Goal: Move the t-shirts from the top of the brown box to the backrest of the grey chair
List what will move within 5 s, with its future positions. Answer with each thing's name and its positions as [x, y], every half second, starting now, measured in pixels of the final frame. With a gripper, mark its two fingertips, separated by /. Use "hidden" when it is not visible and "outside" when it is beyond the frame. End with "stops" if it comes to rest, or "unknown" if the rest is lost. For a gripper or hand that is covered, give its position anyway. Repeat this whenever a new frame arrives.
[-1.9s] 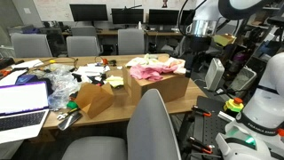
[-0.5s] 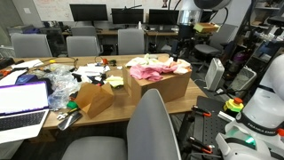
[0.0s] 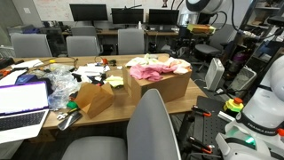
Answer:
pink t-shirt: [152, 71] [152, 71] [152, 71] [152, 71] [152, 71] [153, 71] [154, 72] [154, 71] [154, 71] [159, 67] [162, 65]
peach t-shirt with orange print: [177, 66] [177, 66] [177, 66] [178, 66] [179, 67] [180, 67] [180, 67] [180, 67] [181, 65] [180, 60] [180, 59]
gripper: [187, 57]/[175, 58] [191, 61]/[179, 61] [191, 62]/[178, 61] [189, 68]/[177, 67] [190, 72]/[179, 71] [192, 71]/[181, 69] [187, 71]/[181, 70] [183, 69]/[182, 69] [182, 60]/[181, 60] [181, 42]/[180, 41] [182, 32]/[181, 32]

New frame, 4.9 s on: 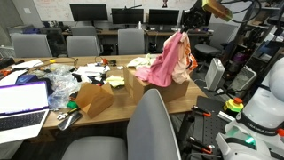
pink t-shirt: [162, 64] [162, 65] [156, 57] [157, 53] [158, 50] [157, 47] [148, 55] [135, 67] [129, 77] [126, 86] [125, 102]
peach t-shirt with orange print: [181, 59] [178, 60] [173, 57] [174, 49] [175, 41] [175, 35] [164, 34] [145, 39] [132, 47] [124, 55] [117, 72]
gripper: [183, 33]/[181, 33] [177, 30]/[176, 30] [172, 20]/[171, 20] outside outside outside outside outside outside outside [119, 24]/[117, 25]

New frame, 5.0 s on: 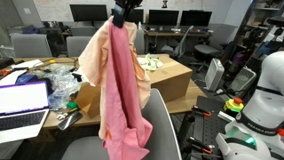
pink t-shirt: [125, 102] [133, 108] [138, 107] [146, 100] [152, 94] [154, 99] [155, 101] [155, 104] [154, 107] [154, 110] [154, 110]
peach t-shirt with orange print: [117, 72] [130, 82] [142, 83] [151, 79] [159, 76] [161, 82] [163, 86] [165, 90] [165, 93] [165, 96] [164, 96]
gripper: [119, 24]/[117, 25] [135, 46]/[133, 47] [154, 54]/[153, 55] [173, 41]/[172, 41] [182, 45]/[181, 45] [189, 59]/[188, 59] [196, 64]/[195, 64] [199, 73]/[198, 74] [199, 84]/[198, 84] [201, 91]/[200, 91] [200, 95]/[199, 96]

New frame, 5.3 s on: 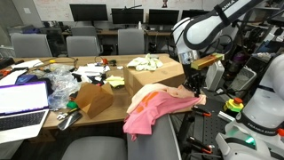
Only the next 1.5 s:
peach t-shirt with orange print: [163, 96] [160, 97] [156, 98] [153, 99]
gripper: [199, 96]/[198, 97] [200, 92]/[192, 96] [195, 85]/[182, 90] [193, 67]/[179, 69]

